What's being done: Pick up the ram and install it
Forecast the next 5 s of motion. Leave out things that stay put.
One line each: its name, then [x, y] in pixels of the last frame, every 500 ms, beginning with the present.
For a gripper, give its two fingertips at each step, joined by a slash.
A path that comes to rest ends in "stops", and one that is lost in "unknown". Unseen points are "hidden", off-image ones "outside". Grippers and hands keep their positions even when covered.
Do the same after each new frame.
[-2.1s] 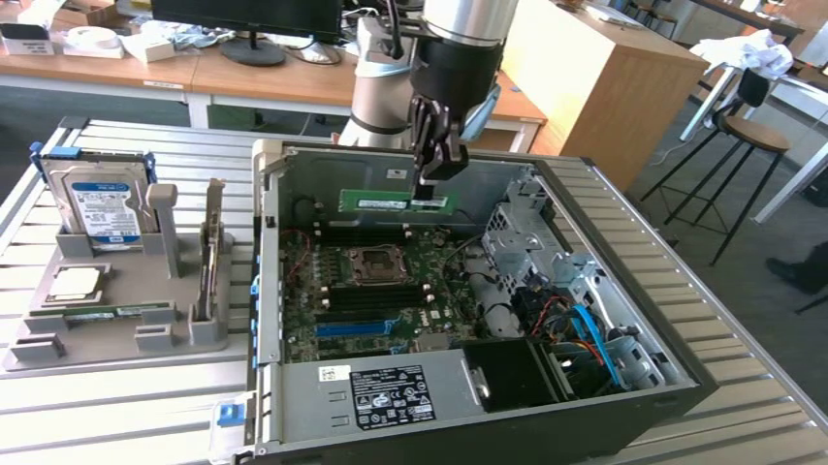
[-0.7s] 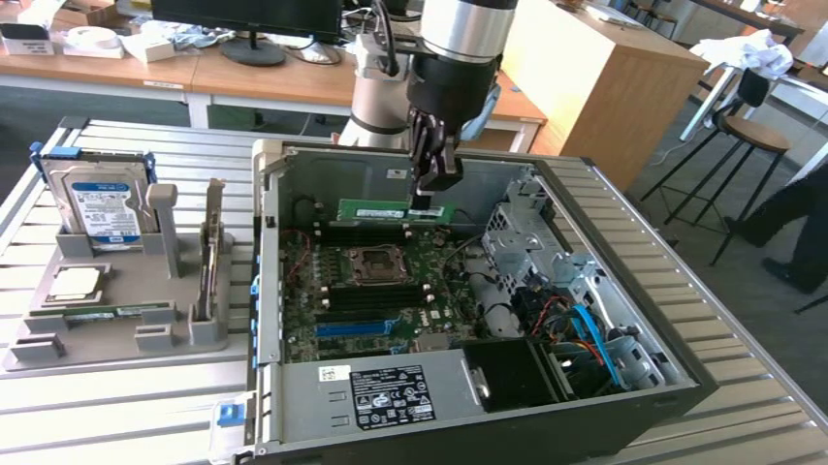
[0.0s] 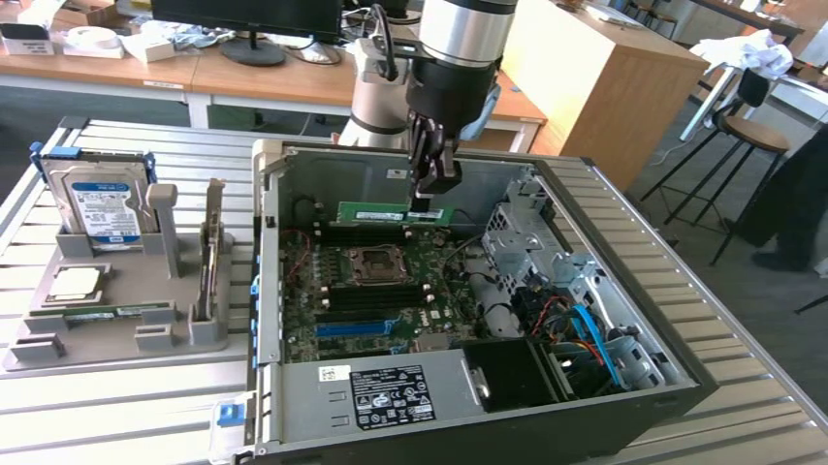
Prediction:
green RAM stick: [395, 213] [395, 213] [394, 214] [393, 217] [393, 220] [392, 223] [391, 227] [391, 231] [390, 234] stops
black robot gripper: [419, 211]/[419, 205] [419, 211]/[419, 205] [419, 212]/[419, 207] [418, 215]/[418, 210] [417, 218]/[417, 213] [417, 221]/[417, 216] [416, 224]/[416, 219] [415, 228]/[415, 223] [413, 231]/[413, 226] stops

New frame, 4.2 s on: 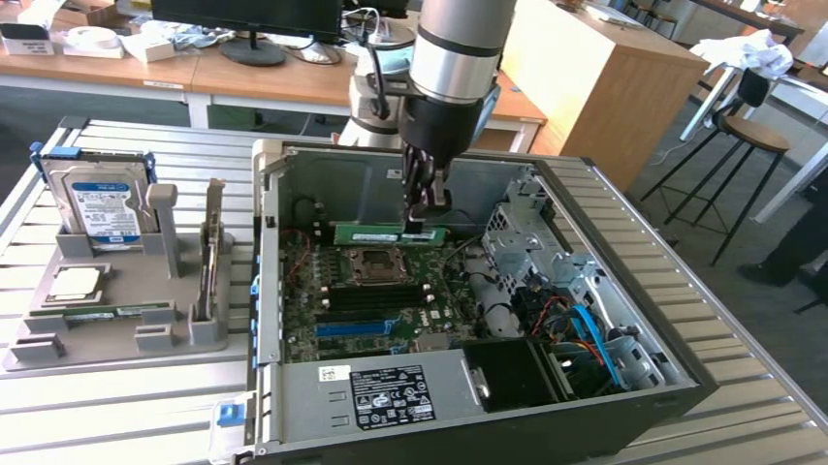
black robot gripper: [413, 232]/[413, 227] [412, 235]/[412, 230] [411, 238]/[411, 233] [410, 240]/[410, 235] [410, 243]/[410, 237] [409, 245]/[409, 239] stops

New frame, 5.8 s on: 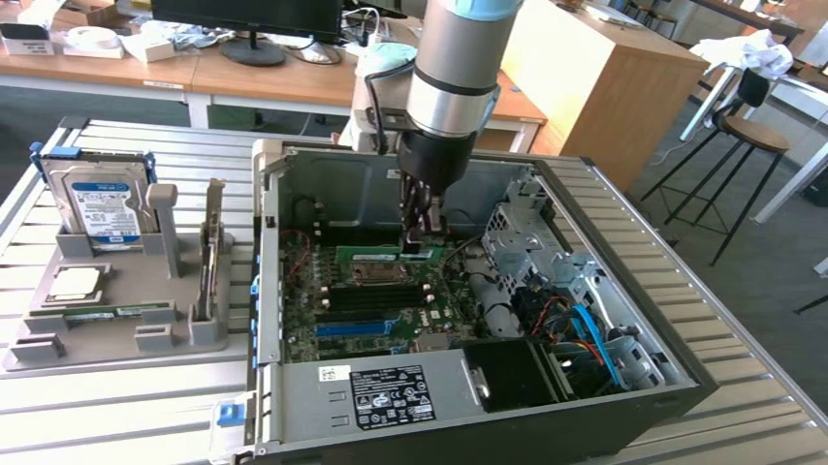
green RAM stick: [389, 253] [388, 258] [386, 264] [386, 265] [386, 266] [387, 266] [387, 268] [386, 271] stops
black robot gripper: [411, 252]/[411, 247] [409, 256]/[409, 251] [408, 263]/[408, 258] [408, 264]/[408, 259] [408, 265]/[408, 260] [409, 265]/[409, 260] [408, 267]/[408, 262] [407, 269]/[407, 264] stops

